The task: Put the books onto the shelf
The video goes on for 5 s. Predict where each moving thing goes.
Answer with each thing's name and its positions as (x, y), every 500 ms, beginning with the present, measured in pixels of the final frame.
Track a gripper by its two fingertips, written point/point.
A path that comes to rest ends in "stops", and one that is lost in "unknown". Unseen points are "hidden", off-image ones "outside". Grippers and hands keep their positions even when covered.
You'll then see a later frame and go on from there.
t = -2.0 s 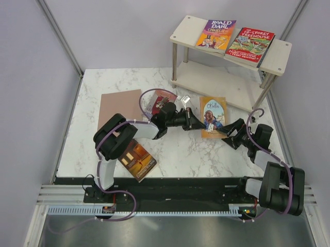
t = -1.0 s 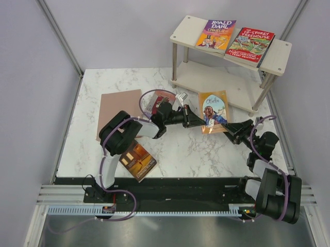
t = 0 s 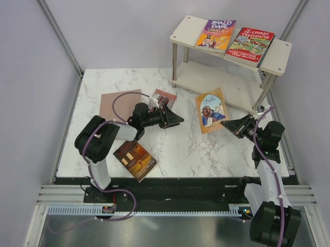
orange Othello book: (212, 111) (224, 79) (236, 48) (253, 34) (257, 36) (255, 41) (255, 43) stops
robot's left gripper: (180, 123)/(184, 120) (176, 134)/(182, 131) (176, 142)/(181, 140) stops
robot's right gripper: (222, 122)/(222, 122) (225, 97)/(225, 97) (237, 67)/(237, 67) (258, 50)/(258, 50) (262, 50)/(262, 50) (259, 55)/(259, 55) (260, 47)/(261, 58) (256, 54)/(262, 67) (260, 60)/(268, 73) (266, 58)/(271, 67) (266, 58)/(268, 62)

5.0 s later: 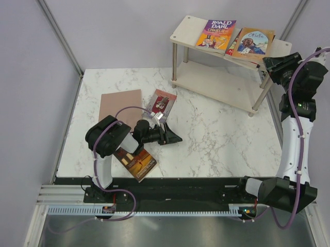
dark brown and orange book: (135, 159) (135, 159) (135, 159) (135, 159) (135, 159) (135, 159) (135, 159) (132, 160) (128, 162) (129, 161) (131, 159)
robot's left gripper: (177, 141)/(182, 139) (178, 140)/(182, 139) (178, 140)/(182, 139) (178, 140)/(183, 139) (178, 134)/(184, 132) (143, 112)/(155, 106) (120, 155)/(130, 142) (120, 171)/(132, 158) (120, 171)/(132, 158) (118, 168)/(129, 155) (118, 165)/(130, 153)
robot's right gripper: (266, 58)/(268, 62) (264, 57)/(265, 60) (262, 59)/(263, 62) (260, 58)/(263, 63) (261, 63)/(272, 74) (194, 106)/(208, 108) (157, 143)/(169, 142) (142, 154)/(150, 154) (137, 154)/(142, 154) (139, 159)/(141, 159) (142, 159)/(142, 159)

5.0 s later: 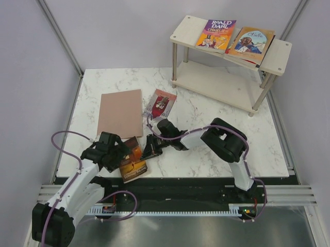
dark brown and orange book: (130, 160) (140, 137) (146, 128) (151, 122) (158, 116) (162, 114) (163, 117) (176, 106) (182, 93) (188, 83) (191, 76)
robot's left gripper: (118, 165)/(130, 153) (125, 139)/(135, 131) (143, 124)/(144, 124) (149, 117)/(150, 116) (159, 111)/(160, 110) (161, 110)/(161, 109) (160, 115)/(165, 110) (144, 120)/(153, 115) (141, 133)/(151, 128) stops
robot's right gripper: (142, 159)/(142, 159) (153, 132)/(153, 132) (156, 131)/(156, 131) (168, 129)/(172, 131) (169, 128)/(172, 132) (171, 130)/(172, 130) (173, 131)/(173, 131) (183, 122)/(183, 122) (188, 109)/(188, 109) (190, 95)/(190, 95) (196, 88)/(196, 88)

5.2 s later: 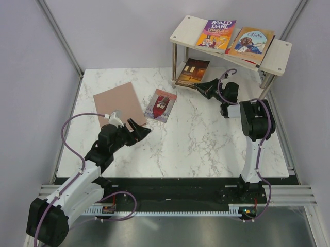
dark brown and orange book: (192, 74) (193, 75) (193, 73) (194, 76) (196, 79) stops
robot's left gripper: (140, 134)/(150, 130) (141, 134)/(150, 130) (140, 135)/(150, 131) (140, 136)/(149, 131) (140, 136)/(149, 132) (140, 139)/(149, 134) (140, 139)/(149, 134) (140, 139)/(149, 134) (139, 139)/(149, 135) (142, 109)/(156, 103) (146, 106)/(159, 101)
robot's right gripper: (195, 86)/(195, 86) (196, 86)/(196, 87) (196, 80)/(196, 83) (197, 82)/(199, 91) (199, 90)/(203, 100) (193, 100)/(195, 101) (188, 105)/(188, 105) (189, 96)/(189, 96) (189, 96)/(189, 96) (170, 108)/(182, 113) (161, 105)/(169, 113)

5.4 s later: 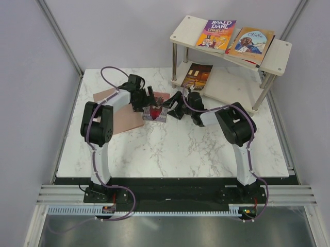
red and pink book: (157, 107) (170, 125) (172, 124) (170, 124) (169, 127) (169, 129) (170, 125) (174, 117) (178, 110) (180, 110) (182, 111)
robot's left gripper: (145, 111)/(158, 106) (171, 141)/(184, 138) (162, 133)/(177, 132) (152, 114)/(166, 111) (155, 121)/(167, 118) (156, 139)/(169, 136) (163, 133)/(163, 133) (168, 126)/(168, 126) (173, 117)/(173, 117) (175, 118)/(175, 118) (175, 120)/(175, 120)
robot's right gripper: (161, 105)/(168, 113) (166, 109)/(176, 115) (181, 108)/(192, 113) (184, 124)/(190, 134) (174, 123)/(177, 133) (175, 129)/(175, 129) (174, 123)/(174, 123) (182, 121)/(184, 132) (186, 127)/(190, 137) (189, 121)/(191, 129) (191, 124)/(191, 124)

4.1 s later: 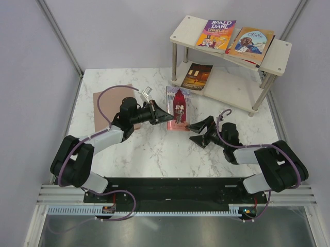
red and pink book: (178, 109) (181, 110) (182, 111) (182, 110) (185, 96) (189, 86) (192, 80) (196, 75) (197, 74) (198, 75) (199, 77)
robot's left gripper: (174, 117)/(174, 117) (175, 118)/(175, 118) (175, 119)/(175, 119) (166, 122)/(172, 119) (154, 130)/(162, 128) (149, 141)/(156, 139) (148, 143)/(155, 141) (148, 147)/(154, 145) stops
robot's right gripper: (187, 127)/(190, 137) (190, 121)/(191, 129) (191, 124)/(191, 124) (191, 121)/(191, 121) (193, 106)/(193, 106) (197, 92)/(197, 92) (200, 89)/(200, 89) (201, 82)/(201, 82) (202, 83)/(202, 84) (204, 85)/(204, 86) (205, 86)/(205, 86)

